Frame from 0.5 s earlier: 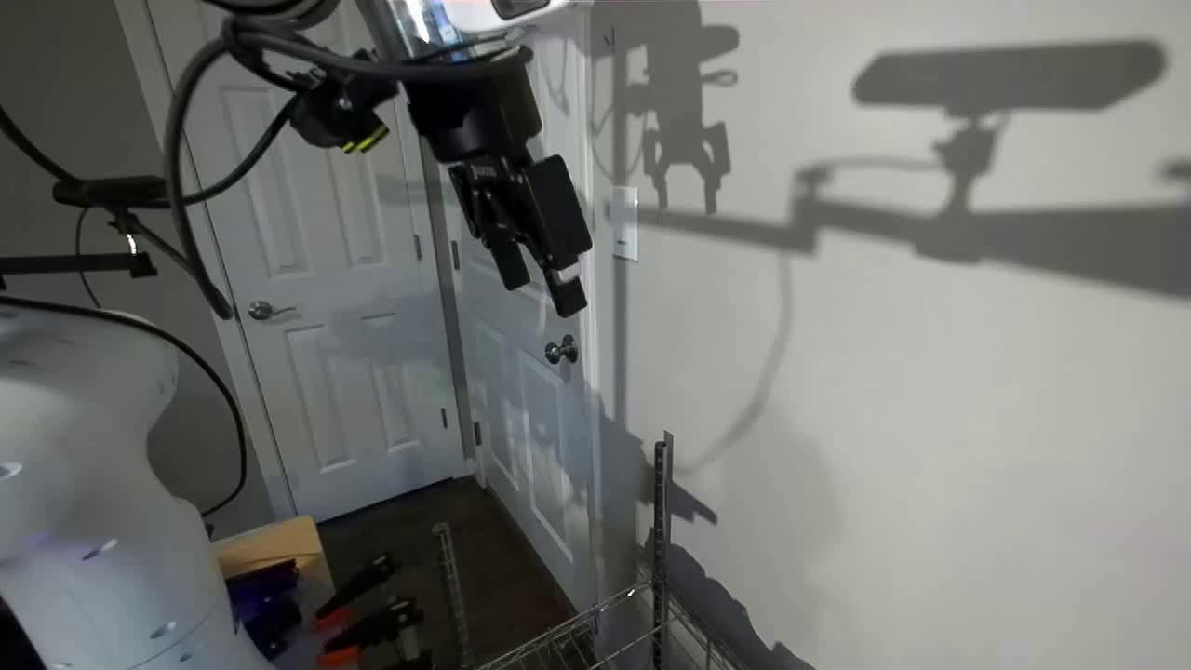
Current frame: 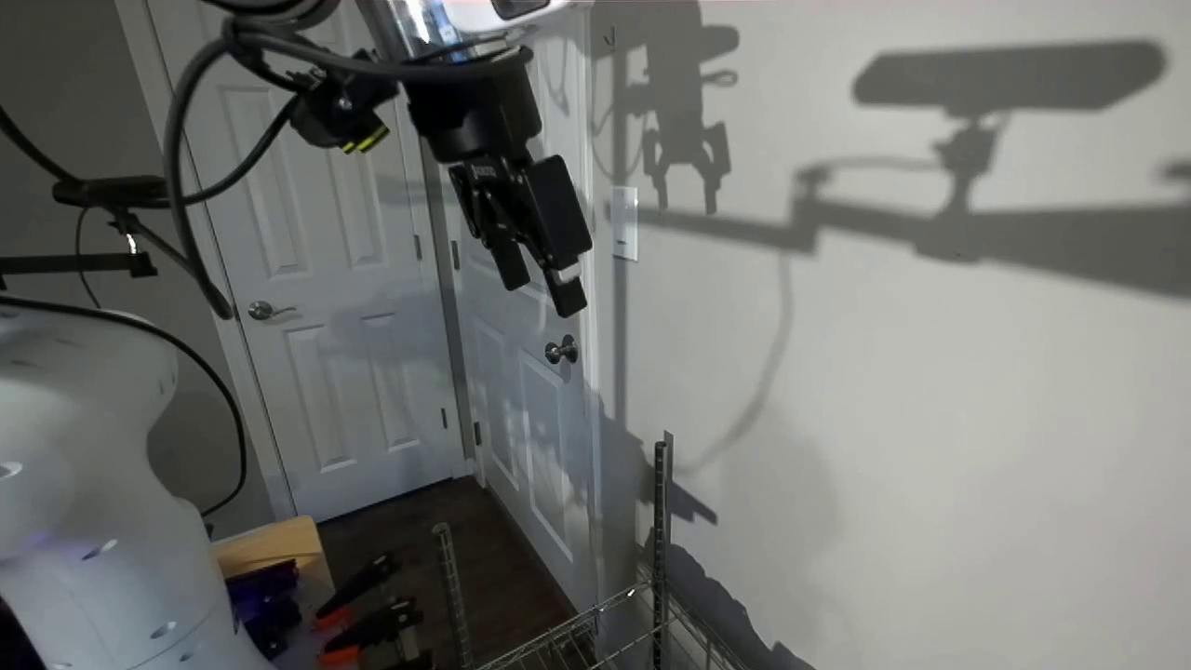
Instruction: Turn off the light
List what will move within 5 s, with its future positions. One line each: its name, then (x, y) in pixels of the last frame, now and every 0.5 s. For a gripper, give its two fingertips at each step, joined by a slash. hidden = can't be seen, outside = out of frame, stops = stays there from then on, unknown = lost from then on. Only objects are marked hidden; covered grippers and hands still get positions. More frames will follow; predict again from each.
gripper: (571, 312)/(522, 289) (571, 311)/(522, 288) (554, 325)/(505, 301) (509, 340)/(459, 322) (491, 322)/(439, 309) (491, 323)/(440, 310) (495, 322)/(459, 314) (503, 321)/(494, 320) (527, 302)/(524, 301) (545, 278)/(542, 278) (566, 257)/(564, 257)

